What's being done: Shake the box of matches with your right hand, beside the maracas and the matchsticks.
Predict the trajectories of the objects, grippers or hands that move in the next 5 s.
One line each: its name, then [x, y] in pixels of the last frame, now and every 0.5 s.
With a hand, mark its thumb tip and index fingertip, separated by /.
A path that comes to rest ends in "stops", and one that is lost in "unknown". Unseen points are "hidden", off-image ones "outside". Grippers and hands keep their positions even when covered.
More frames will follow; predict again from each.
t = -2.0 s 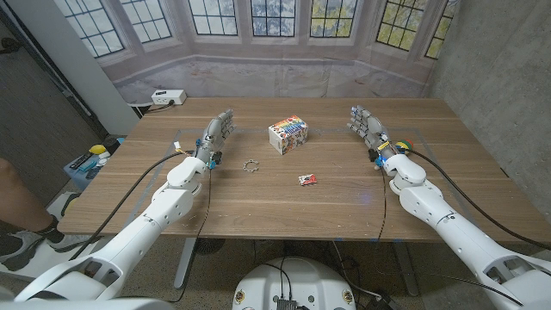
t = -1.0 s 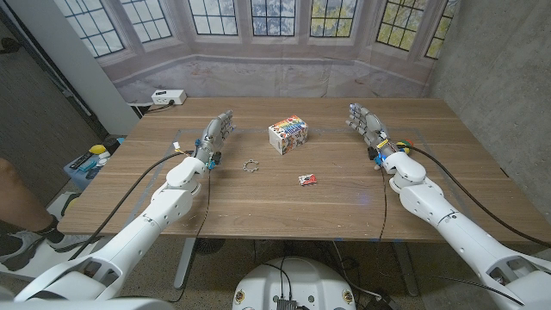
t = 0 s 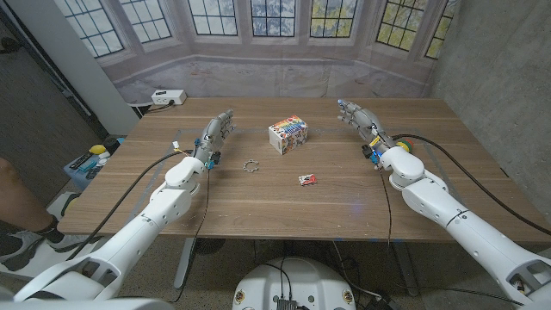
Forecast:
right robot hand: [338, 118]/[339, 101] [334, 116]/[331, 101] [330, 114]/[325, 102] [322, 110]/[321, 104] [316, 115]/[314, 107] [312, 121]/[310, 110] [307, 129]/[305, 115] [306, 138]/[302, 120] [307, 144]/[301, 124] [307, 152]/[299, 133] [309, 158]/[298, 139]

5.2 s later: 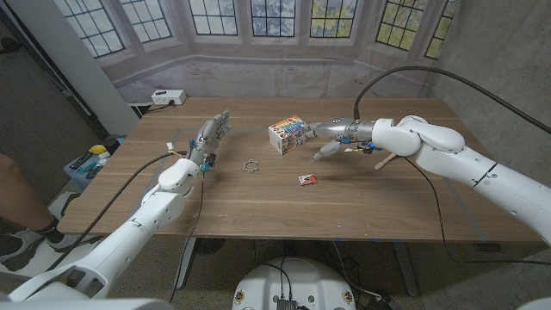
right robot hand: [310, 160]/[297, 142] [311, 164]/[298, 146] [311, 169]/[299, 150] [310, 174]/[301, 152] [309, 178]/[303, 154] [308, 180]/[303, 157] [307, 182]/[302, 160] [306, 183]/[302, 164] [305, 183]/[303, 167] stops

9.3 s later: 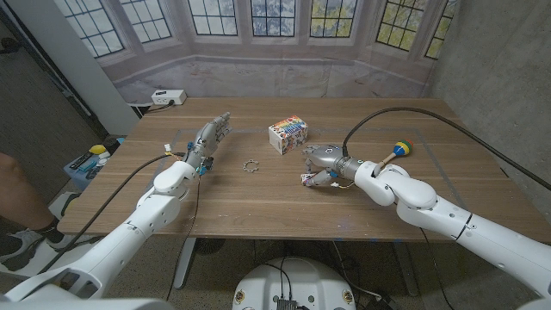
small red and white matchbox: [310, 178] [310, 173] [309, 167] [309, 161] [309, 156] [309, 152] [310, 149] [312, 145] [315, 140] [322, 134] [329, 129]
right robot hand: [306, 183]/[309, 172] [306, 178]/[309, 167] [306, 172]/[308, 161] [305, 166]/[308, 156] [305, 160]/[308, 150] [307, 155]/[310, 145] [308, 153]/[311, 143] [311, 148]/[314, 139] [314, 143]/[318, 134] [321, 137]/[325, 128] [328, 132]/[332, 124]

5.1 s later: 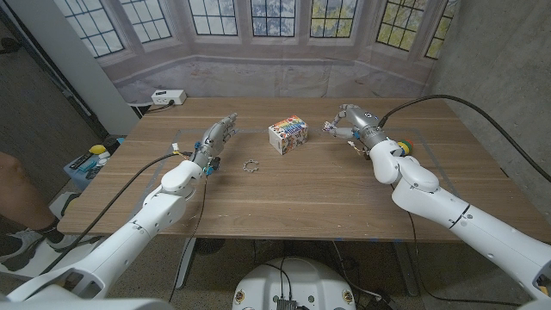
small red and white matchbox: [330, 128] [324, 131] [318, 134] [312, 140] [307, 150] [304, 157] [305, 154] [310, 142] [316, 131] [321, 123] [326, 114]
right robot hand: [330, 131]/[333, 123] [323, 134]/[327, 126] [316, 137]/[321, 128] [310, 143]/[315, 134] [305, 153]/[309, 144] [302, 159]/[306, 151] [303, 157]/[306, 148] [308, 146]/[311, 136] [314, 134]/[318, 126] [320, 126]/[324, 118] [326, 118]/[330, 110]

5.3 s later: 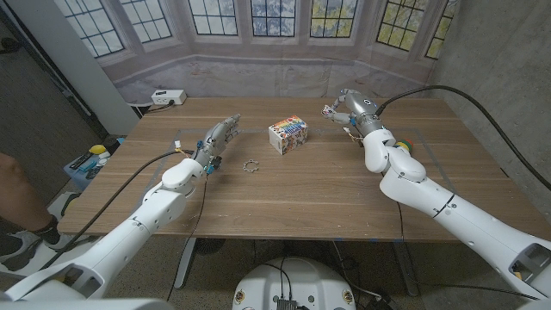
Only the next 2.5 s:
small red and white matchbox: [328, 111] [325, 115] [319, 122] [310, 134] [303, 142] [300, 147]
right robot hand: [328, 115]/[332, 107] [324, 118]/[329, 109] [317, 126]/[323, 117] [307, 138]/[313, 128] [301, 145]/[307, 136] [298, 150]/[304, 141]

